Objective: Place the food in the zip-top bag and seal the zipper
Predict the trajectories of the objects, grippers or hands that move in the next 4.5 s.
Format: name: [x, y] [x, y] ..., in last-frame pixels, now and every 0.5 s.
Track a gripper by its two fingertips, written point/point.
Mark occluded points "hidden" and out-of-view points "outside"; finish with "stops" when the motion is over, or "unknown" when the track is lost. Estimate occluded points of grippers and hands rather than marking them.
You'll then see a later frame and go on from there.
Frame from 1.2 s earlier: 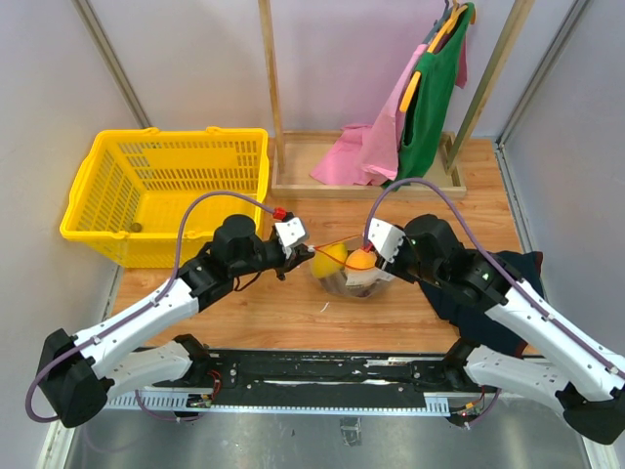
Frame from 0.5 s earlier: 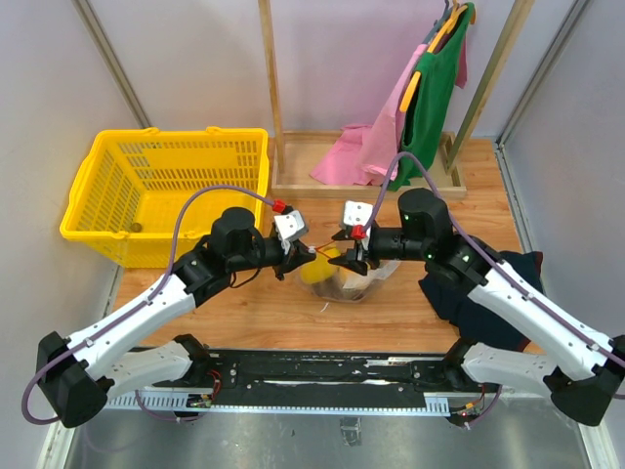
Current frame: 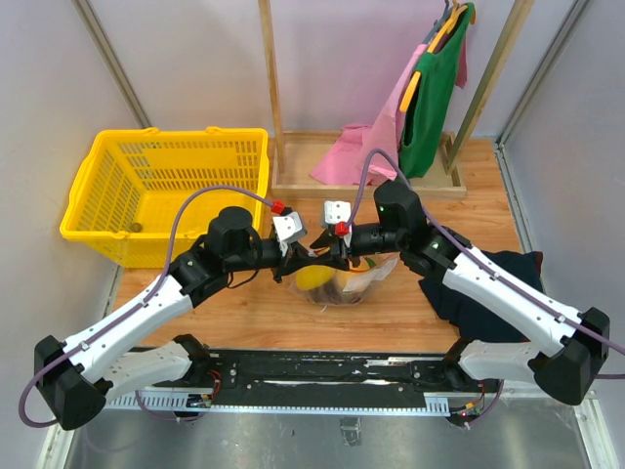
clear zip-top bag of fruit with red zipper: [341, 277] [340, 278] [333, 279] [331, 277] [333, 272] [339, 269] [345, 259] [349, 244] [355, 236] [360, 233]
robot's left gripper: [316, 261]/[316, 261] [315, 264]/[315, 264] [309, 260]/[309, 260] [298, 256]/[298, 256] [293, 248]/[293, 248] [292, 247]/[292, 247] [301, 240]/[302, 240] [306, 199]/[326, 210] [272, 175]/[308, 186] [209, 197]/[246, 199]
robot's right gripper: [310, 261]/[310, 248] [310, 257]/[310, 254] [331, 255]/[332, 252] [356, 254]/[357, 252] [380, 250]/[381, 248] [401, 246]/[402, 244] [402, 242]/[404, 240] [407, 222]/[410, 221] [413, 226]/[428, 224] [435, 221]/[479, 219]

